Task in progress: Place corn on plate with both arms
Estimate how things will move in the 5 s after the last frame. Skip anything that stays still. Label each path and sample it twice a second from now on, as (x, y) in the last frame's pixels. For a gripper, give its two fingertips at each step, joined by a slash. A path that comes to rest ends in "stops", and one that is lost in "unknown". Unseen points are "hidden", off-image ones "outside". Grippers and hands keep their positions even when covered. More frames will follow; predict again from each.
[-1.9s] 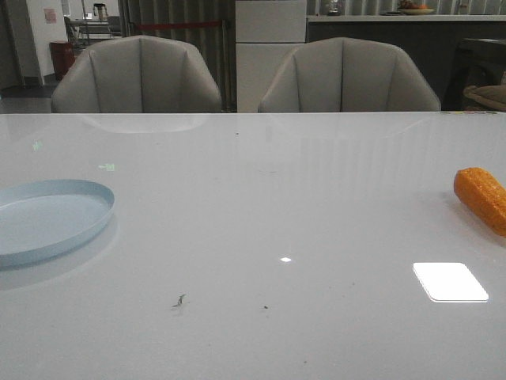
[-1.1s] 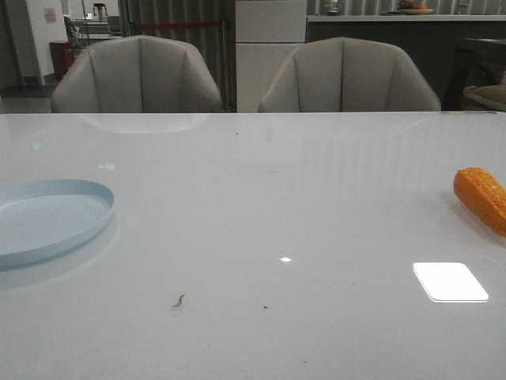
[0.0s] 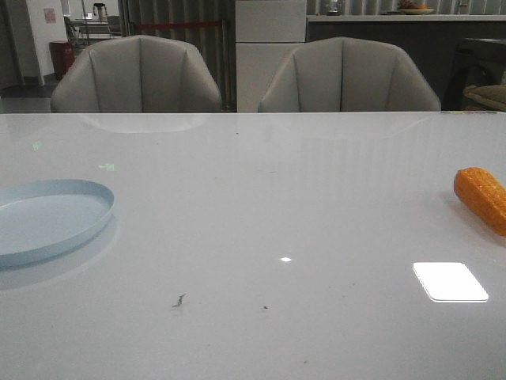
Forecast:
light blue plate: (33, 222) (33, 222) (33, 222) (33, 222) (33, 222) (34, 221) (47, 201) (106, 138) (211, 134) (249, 197) (248, 209)
robot's left gripper: outside outside outside outside outside outside outside (21, 121)/(31, 118) (147, 134)/(155, 131) (180, 187)/(192, 184) (176, 173)/(200, 166)

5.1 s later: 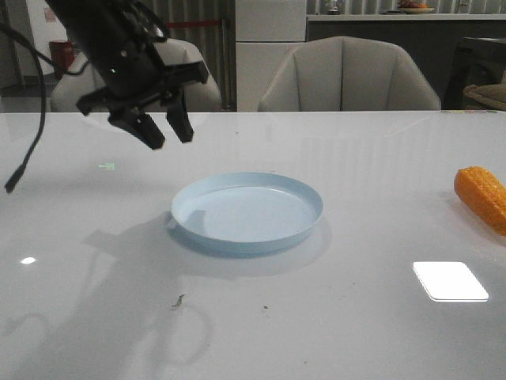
orange corn cob: (489, 202) (489, 202) (489, 202) (489, 202) (489, 202) (490, 201) (491, 200) (395, 120) (258, 157) (252, 203) (253, 202)
robot's left gripper: (165, 146)/(189, 141) outside outside outside outside outside outside outside outside outside outside
robot's right gripper: outside outside outside outside (494, 111)/outside (474, 199)/outside (473, 197)/outside (376, 118)/(407, 117) (235, 156)/(265, 150) (221, 204)/(258, 193) (221, 80)/(261, 75)

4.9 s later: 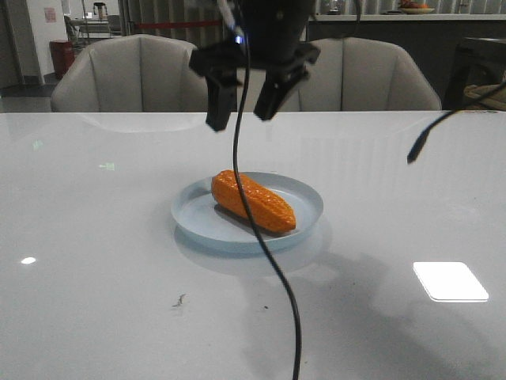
robot's right gripper: (215, 119)/(254, 112) outside outside outside outside outside outside outside outside outside outside

